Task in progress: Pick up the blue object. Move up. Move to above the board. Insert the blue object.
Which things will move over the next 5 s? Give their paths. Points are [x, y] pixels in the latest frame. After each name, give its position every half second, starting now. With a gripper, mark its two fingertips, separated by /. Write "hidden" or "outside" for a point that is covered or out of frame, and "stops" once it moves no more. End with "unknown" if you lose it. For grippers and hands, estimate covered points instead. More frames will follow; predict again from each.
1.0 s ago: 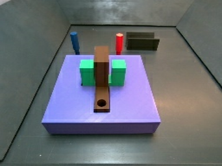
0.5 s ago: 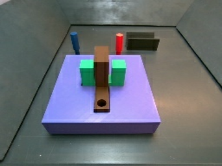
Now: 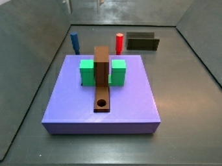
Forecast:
blue peg: [76, 45] [76, 45] [76, 45] [75, 45] [73, 45] [72, 43] [72, 41] [70, 35] [63, 13] [58, 0] hidden
gripper: [98, 11]/[72, 12] [88, 25]/[61, 26] [85, 35]/[59, 35] [84, 42]/[60, 42] [78, 42]/[66, 43] [78, 40]/[66, 40] [77, 42]/[66, 42] [76, 33]/[64, 33] outside outside outside

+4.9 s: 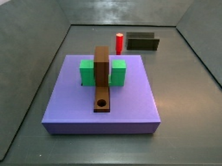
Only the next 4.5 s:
blue peg: hidden hidden [102, 4] [104, 27] [103, 55] [102, 83] [102, 88] [102, 93] [103, 96] [104, 100]
gripper: outside outside outside [117, 23]/[89, 23] [116, 66]/[92, 65] [113, 78]/[91, 77] [112, 84]/[91, 83] [112, 88]/[92, 87] [112, 90]/[93, 89] [114, 97]/[95, 96]

